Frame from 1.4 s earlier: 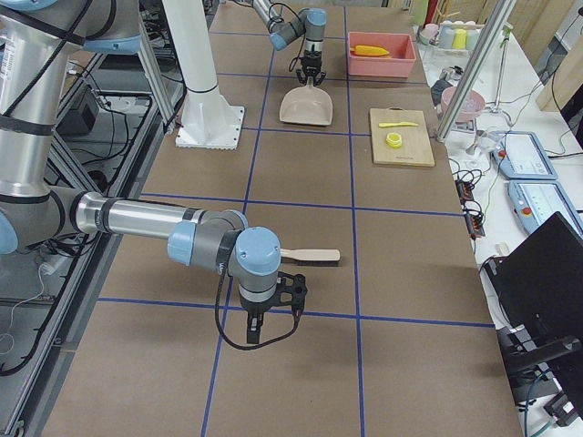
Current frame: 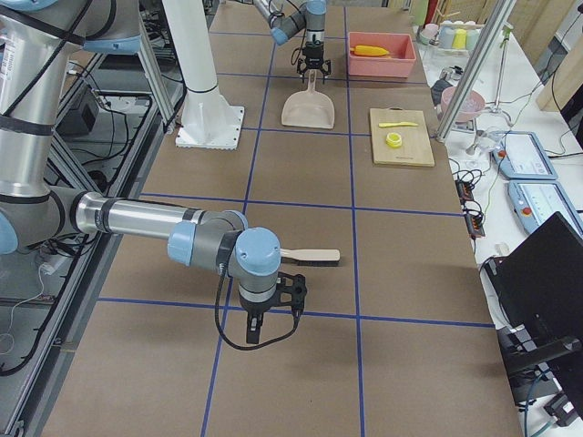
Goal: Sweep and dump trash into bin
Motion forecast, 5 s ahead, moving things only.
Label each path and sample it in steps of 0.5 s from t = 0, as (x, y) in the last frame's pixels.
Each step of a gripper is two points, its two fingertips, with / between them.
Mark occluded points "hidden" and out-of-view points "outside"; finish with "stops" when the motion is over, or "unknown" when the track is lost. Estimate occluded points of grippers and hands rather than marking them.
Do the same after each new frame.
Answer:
robot's left gripper: (321, 87)/(302, 87) (333, 70)/(315, 72) (355, 42)/(337, 48) (353, 22)/(339, 29) (333, 6)/(324, 11) outside outside/(317, 0) outside outside outside outside
robot's right gripper: (259, 302)/(255, 336) (259, 302)/(255, 336) (259, 302)/(254, 336) (259, 301)/(255, 335) (263, 293)/(260, 327) (264, 290)/(261, 324) (269, 286)/(267, 320) (274, 282)/(274, 315) stops

